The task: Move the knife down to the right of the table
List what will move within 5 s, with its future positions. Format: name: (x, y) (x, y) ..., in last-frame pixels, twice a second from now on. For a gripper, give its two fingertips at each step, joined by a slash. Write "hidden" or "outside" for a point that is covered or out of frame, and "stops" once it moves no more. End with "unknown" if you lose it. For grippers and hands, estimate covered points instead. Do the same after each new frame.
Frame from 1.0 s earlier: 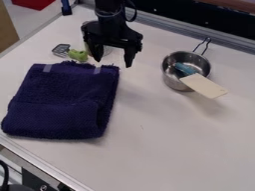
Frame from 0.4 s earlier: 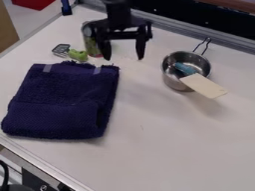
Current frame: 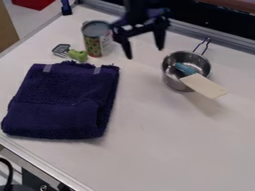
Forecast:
toy cleaver knife with teal handle: (200, 82) (200, 82) (200, 82) (200, 82) (201, 81) (205, 79) (210, 70) (209, 56) (186, 64) (150, 81) (142, 80)
black robot gripper: (130, 59)/(161, 50) (157, 66)/(184, 56) (175, 72)/(198, 61) (176, 77)/(195, 66) (178, 79)/(193, 70) (182, 77)/(191, 70) (185, 69)/(194, 62) (184, 54)/(194, 48) (171, 54)/(185, 51) (159, 71)/(173, 77) (163, 77)/(172, 85)

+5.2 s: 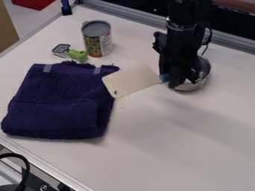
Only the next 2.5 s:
toy cleaver knife with teal handle: (138, 80) (143, 89) (154, 111) (160, 129) (164, 146) (167, 160)
black robot gripper: (165, 79)/(172, 88) (170, 89)/(177, 99) (183, 108)/(191, 118) (188, 123)/(197, 132) (186, 135)/(197, 143) (185, 145)/(198, 152)

